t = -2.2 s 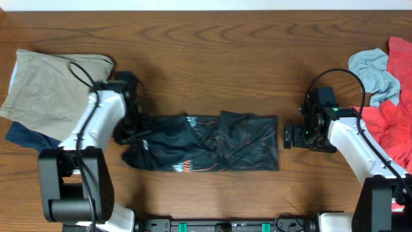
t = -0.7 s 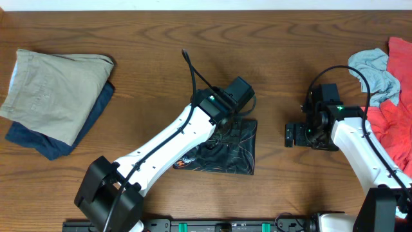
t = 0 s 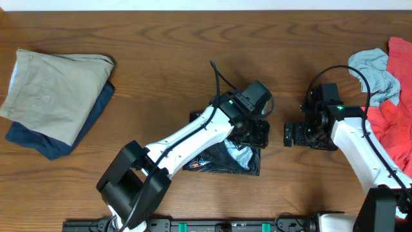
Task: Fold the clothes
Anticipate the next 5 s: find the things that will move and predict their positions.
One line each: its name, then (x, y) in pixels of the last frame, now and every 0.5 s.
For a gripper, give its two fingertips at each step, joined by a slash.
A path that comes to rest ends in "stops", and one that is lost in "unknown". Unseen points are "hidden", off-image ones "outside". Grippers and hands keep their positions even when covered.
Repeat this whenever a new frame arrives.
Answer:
black patterned shirt: (224, 144) (223, 143) (223, 144) (223, 144) (224, 144) (225, 144) (225, 144) (225, 144) (225, 144) (229, 147) (236, 153)
robot's left gripper: (262, 140)/(276, 143) (199, 115)/(217, 115) (171, 116)/(193, 111) stops
robot's right gripper: (286, 141)/(316, 144) (264, 134)/(288, 132) (232, 130)/(245, 122) (226, 133)/(240, 125) (244, 128)/(244, 128) (265, 122)/(281, 120) (255, 136)/(267, 135) (232, 153)/(242, 149) (229, 160)/(235, 158) (249, 180)/(249, 180) (261, 167)/(264, 166)

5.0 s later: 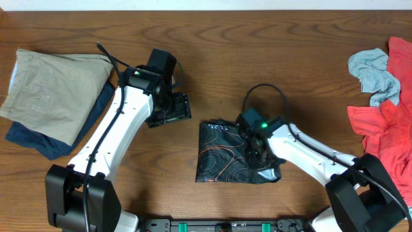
black patterned shirt: (236, 153) (237, 153) (237, 153) (235, 157) (232, 151) (232, 151) (232, 151) (233, 154) (201, 133) (162, 106) (122, 79)
robot's left gripper: (171, 115)/(194, 110) (186, 108)/(208, 108) (191, 122)/(211, 124) (181, 143)/(202, 146) (174, 148)/(196, 149) (202, 107)/(226, 115) (222, 118)/(241, 123) (238, 131)/(244, 133) (230, 128)/(231, 128) (163, 68)/(164, 68) (107, 47)/(108, 47)
robot's right gripper: (261, 167)/(264, 166) (267, 159)/(270, 159) (264, 162)/(267, 162) (262, 163)/(263, 163) (262, 139)/(264, 139) (262, 142)/(276, 139) (264, 152)/(277, 149) (264, 153)/(277, 150) (265, 152)/(279, 149) (269, 149)/(282, 147) (269, 149)/(283, 146)

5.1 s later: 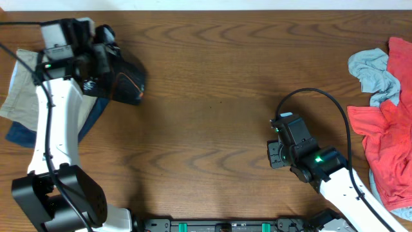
black patterned shirt: (114, 73) (93, 79) (73, 85) (61, 89) (61, 88) (62, 87) (64, 91) (66, 98) (69, 104) stops
robot's left gripper: (99, 45)/(100, 45) (22, 63)/(26, 61) (8, 79)/(30, 56) (50, 89)/(75, 67) (30, 115)/(54, 90) (31, 112)/(53, 90) (48, 114)/(65, 98) (58, 97)/(61, 94) (55, 117)/(75, 93) (32, 99)/(54, 76) (20, 109)/(40, 85)
robot's right gripper: (270, 149)/(283, 146) (271, 148)/(285, 145) (272, 149)/(286, 146) (267, 147)/(288, 143) (268, 150)/(289, 146) (269, 151)/(290, 147) (269, 151)/(290, 148) stops

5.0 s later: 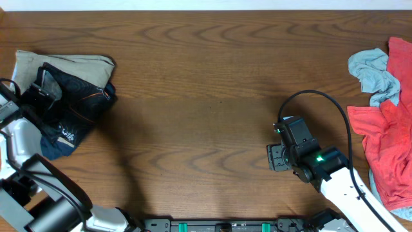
black patterned shirt: (70, 104) (70, 104) (70, 104) (67, 102) (64, 101) (61, 101) (57, 100) stops
robot's left gripper: (20, 109)/(40, 85) (21, 106)/(37, 86) (28, 99)/(31, 96) (13, 80)/(14, 80) (7, 92)/(28, 69) (69, 66)/(96, 51) (128, 127)/(156, 117) (112, 139)/(145, 130) (95, 149)/(134, 144) stops
robot's right gripper: (270, 154)/(292, 150) (270, 154)/(292, 150) (270, 154)/(292, 150) (271, 153)/(292, 149) (270, 152)/(292, 148) (258, 132)/(282, 129) (286, 133)/(315, 139) (290, 149)/(319, 156) (303, 143)/(337, 145) (303, 147)/(337, 149) (303, 148)/(338, 150)

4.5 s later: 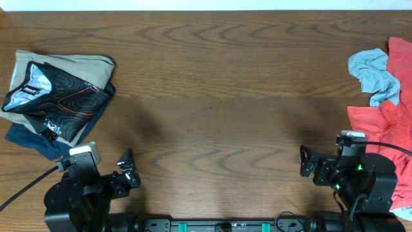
robot's left gripper: (95, 149)/(134, 145) (95, 149)/(134, 145) (95, 150)/(134, 145) (95, 150)/(134, 145) (95, 150)/(134, 145) (95, 150)/(134, 145) (95, 150)/(134, 145) (97, 156)/(135, 152) (111, 137)/(146, 136) (114, 127)/(147, 127) (114, 127)/(147, 127)
robot's right gripper: (303, 147)/(337, 149) (303, 148)/(338, 150) (297, 141)/(332, 138) (294, 130)/(330, 123) (291, 133)/(326, 126) stops

